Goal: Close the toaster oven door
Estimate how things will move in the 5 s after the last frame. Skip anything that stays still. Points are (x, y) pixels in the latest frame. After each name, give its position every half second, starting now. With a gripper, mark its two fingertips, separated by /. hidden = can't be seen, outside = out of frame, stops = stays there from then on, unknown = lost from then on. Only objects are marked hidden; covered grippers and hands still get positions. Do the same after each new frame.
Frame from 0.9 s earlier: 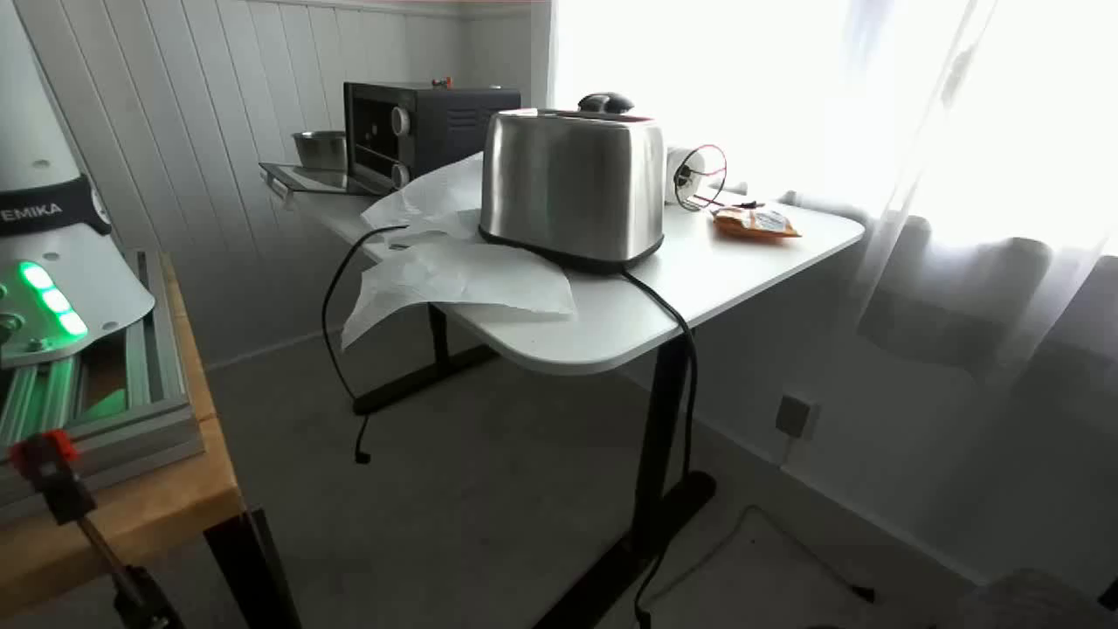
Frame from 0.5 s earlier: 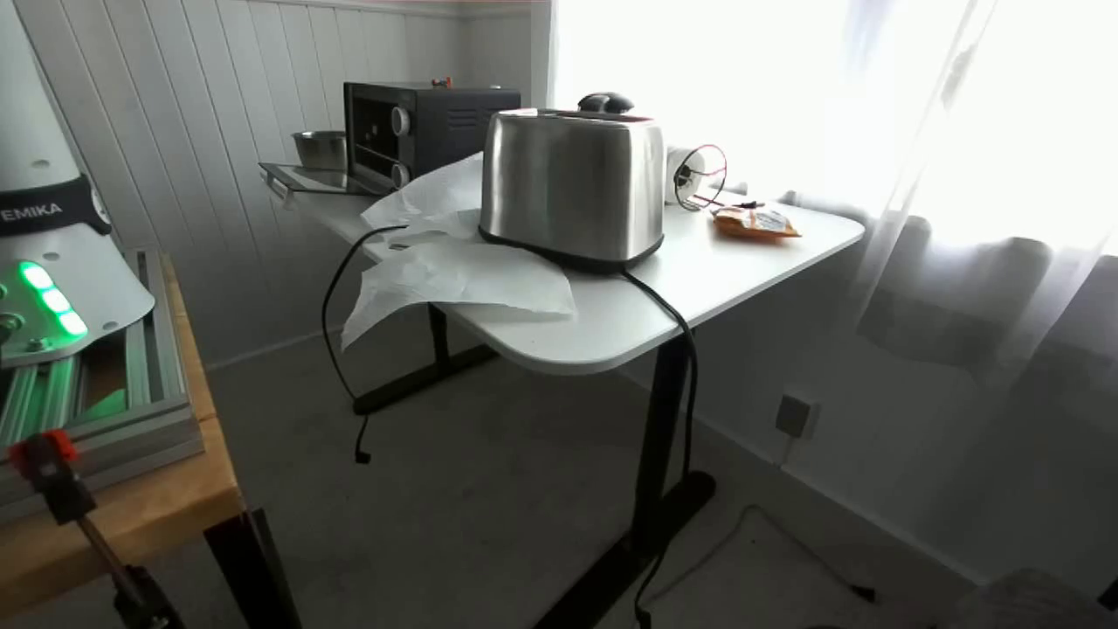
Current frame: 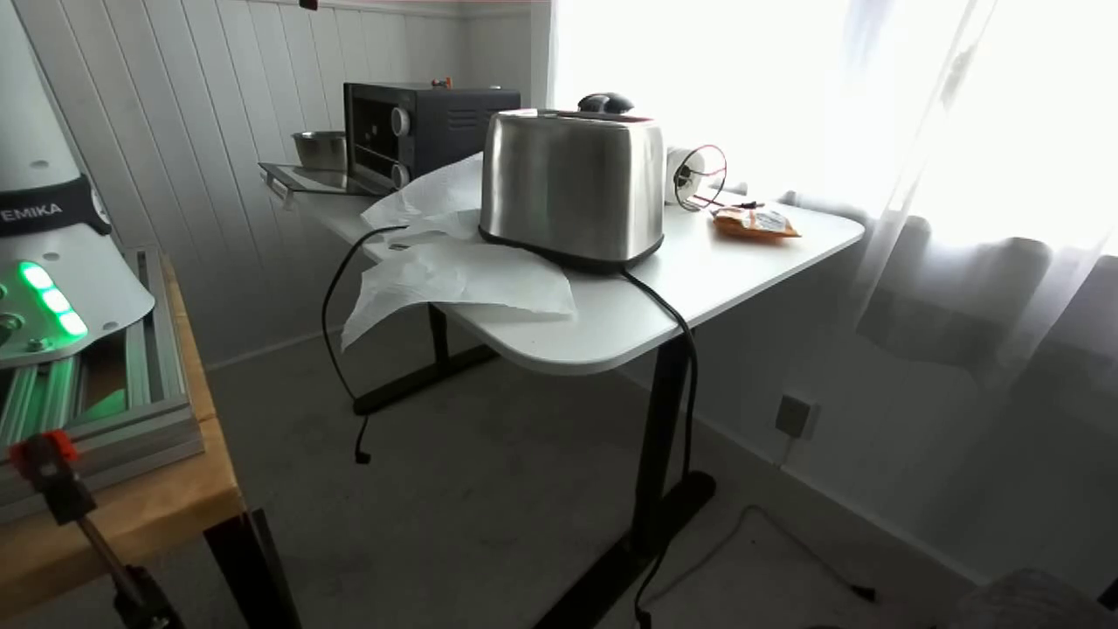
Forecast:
gripper: (310, 6)/outside (323, 65)/(317, 36) (315, 117)/(310, 80) (314, 154)/(308, 112) (314, 158)/(309, 116) (318, 170)/(310, 127) (320, 195)/(308, 153) (315, 214)/(298, 169) (304, 202)/(291, 150) (306, 192)/(297, 139) (313, 183)/(306, 130)

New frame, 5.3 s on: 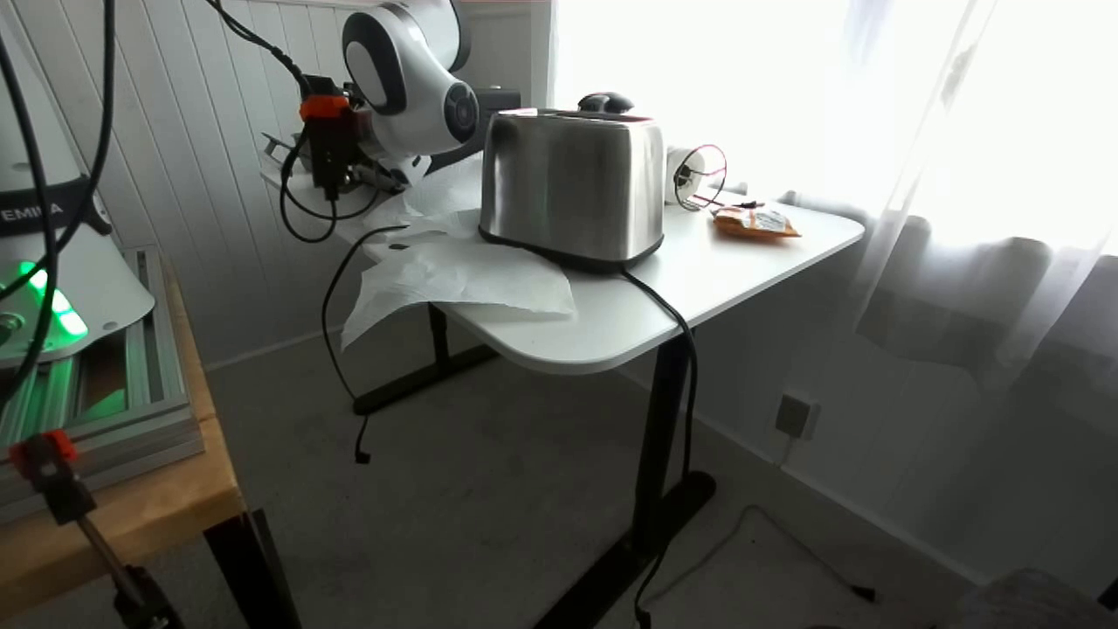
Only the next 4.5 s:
glass toaster oven door: (323, 166) (330, 153) (344, 143) (359, 136) stops
gripper: (316, 173)/(309, 120) (324, 150)/(313, 96) (328, 128)/(314, 73) (324, 113)/(311, 57) (324, 108)/(316, 52) (337, 107)/(336, 58) (335, 100)/(339, 61) (326, 97)/(333, 71) (322, 86)/(323, 65) (327, 70)/(322, 51)

